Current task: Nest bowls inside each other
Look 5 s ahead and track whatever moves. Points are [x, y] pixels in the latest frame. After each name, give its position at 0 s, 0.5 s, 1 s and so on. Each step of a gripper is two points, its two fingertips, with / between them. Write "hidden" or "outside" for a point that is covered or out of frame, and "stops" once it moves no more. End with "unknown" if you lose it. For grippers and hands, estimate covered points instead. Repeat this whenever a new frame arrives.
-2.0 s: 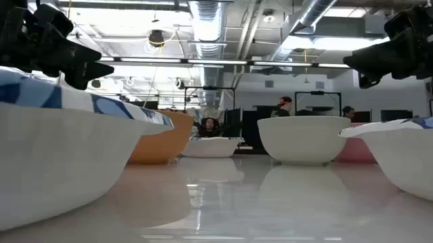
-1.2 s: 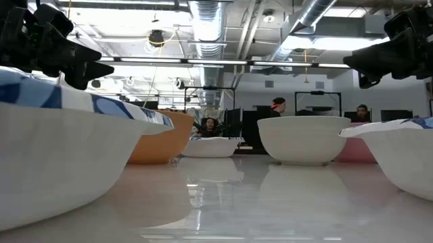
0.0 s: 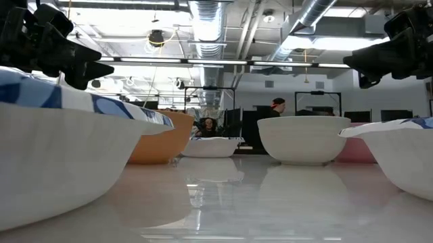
blue-patterned paper bowl: [414, 157] [414, 157] [414, 157] [414, 157] [414, 157] [414, 157] [415, 157] [413, 156] [384, 146] [367, 145] [364, 147]
robot's left gripper: [111, 70]/[99, 58] [111, 70]/[100, 58] [110, 32]/[94, 12] [111, 15]/outside outside [83, 13]/outside [74, 12]/outside [73, 19]/outside [79, 26]/outside [55, 42]/[2, 1] [56, 63]/[9, 17]
robot's right gripper: [351, 62]/[342, 69] [350, 36]/[341, 49] [340, 27]/[335, 39] outside/[324, 6] [314, 20]/[310, 34] [381, 67]/[370, 85] [431, 149]/[412, 156] [429, 152]/[418, 156] [378, 153]/[377, 154] [356, 152]/[355, 153] [355, 152]/[354, 152]

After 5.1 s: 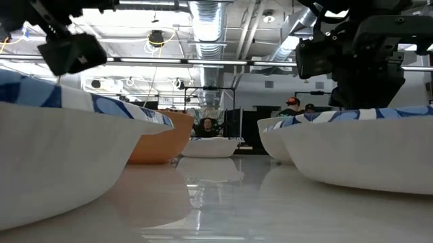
blue-patterned paper bowl: [364, 148] [364, 147] [356, 149] [354, 150] [353, 151] [353, 154] stops
blue-patterned paper bowl: [54, 147] [54, 147] [54, 147] [54, 147] [47, 119] [43, 85] [59, 105] [94, 104] [189, 35] [206, 9] [206, 9]
robot's left gripper: [58, 74]/[14, 32] [47, 111]/[5, 78] [37, 124]/outside [18, 142]/outside outside outside outside [85, 70]/[85, 70] [157, 11]/[157, 11] outside outside
robot's right gripper: [354, 152]/[354, 152] [354, 152]/[353, 152] [343, 148]/[342, 149] [343, 148]/[342, 149] [338, 146]/[338, 147] [337, 142]/[333, 148] [342, 106]/[336, 121] [296, 51]/[297, 69] outside/[281, 4] outside/[282, 0] outside

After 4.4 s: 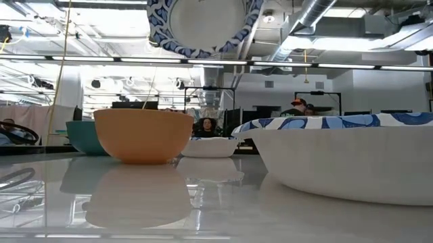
blue-patterned paper bowl: [206, 9] [206, 9] [207, 9] [207, 9] [206, 7] [253, 6] [313, 5] [345, 28] [355, 91] [359, 100] [355, 132]
robot's right gripper: outside outside outside outside outside [296, 9]/[296, 10] outside [403, 21]/[403, 21] [402, 69]/[402, 69] [414, 82]/[414, 82] [414, 93]/[417, 102]

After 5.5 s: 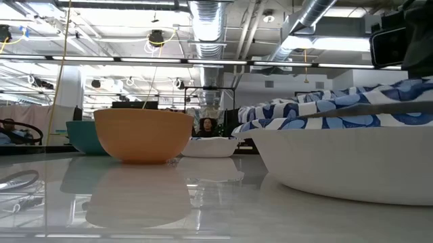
blue-patterned paper bowl: [208, 146] [208, 146] [208, 146] [208, 146] [208, 146] [208, 146] [208, 146] [208, 146] [207, 146] [205, 146] [204, 100]
robot's left gripper: outside outside outside [159, 1]/outside [179, 62]/[184, 59] [184, 113]/[189, 113] [188, 129]/[193, 129] [179, 140]/[185, 141] [182, 143]/[186, 144] [185, 143]/[185, 143] [189, 101]/[189, 101]
robot's right gripper: [414, 67]/[417, 95] [401, 91]/[411, 118] [409, 115]/[420, 139] [384, 101]/[393, 114] [372, 77]/[380, 88] [369, 73]/[375, 84] [369, 73]/[374, 84] [369, 73]/[374, 83] [369, 73]/[374, 83] [365, 74]/[371, 84] [325, 62]/[331, 68]

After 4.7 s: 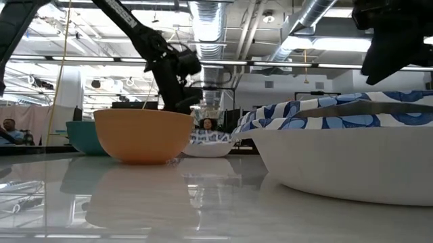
blue-patterned paper bowl: [204, 143] [205, 71] [204, 11] [196, 1] [194, 7] [195, 9] [198, 7] [203, 9] [218, 17] [265, 39] [327, 41]
robot's left gripper: [187, 134]/[187, 134] [189, 70]/[189, 70] [185, 4]/[185, 4] outside [171, 5]/[171, 5] [170, 8]/[170, 8] [172, 6]/[172, 6] [173, 8]/[173, 8] [170, 22]/[175, 21] [160, 18]/[164, 8] [151, 8]/outside
robot's right gripper: [358, 77]/[364, 87] [311, 41]/[318, 46] outside/[289, 1] outside outside/[245, 6] outside outside [233, 3]/[234, 4] [255, 0]/[256, 0] [304, 31]/[304, 31] [371, 40]/[371, 40]

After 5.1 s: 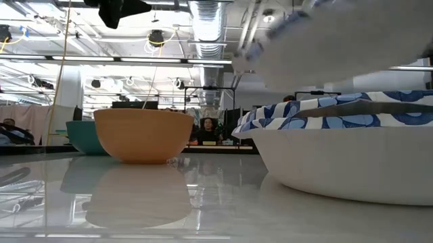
blue-patterned paper bowl: [340, 42] [342, 82] [352, 93] [354, 95] [356, 99] [355, 108] stops
teal bowl: [97, 137] [97, 137] [97, 137] [97, 137] [97, 137] [97, 137] [97, 137] [97, 137] [97, 137] [100, 130] [104, 118]
robot's left gripper: [151, 8]/outside [148, 5]/outside [148, 8]/outside [147, 10]/outside [147, 11]/outside [147, 11]/outside [119, 54]/[106, 39] [109, 90]/[109, 93] [106, 114]/[105, 119] [97, 136]/[95, 140] [100, 134]/[100, 134]
robot's right gripper: [380, 39]/[380, 39] [391, 55]/[391, 55] [405, 72]/[406, 72] [421, 72]/[424, 78] [424, 60]/outside [432, 87]/outside [406, 97]/[421, 121] [391, 97]/[402, 119] [387, 96]/[399, 118] [386, 96]/[398, 118] [371, 94]/[383, 114]

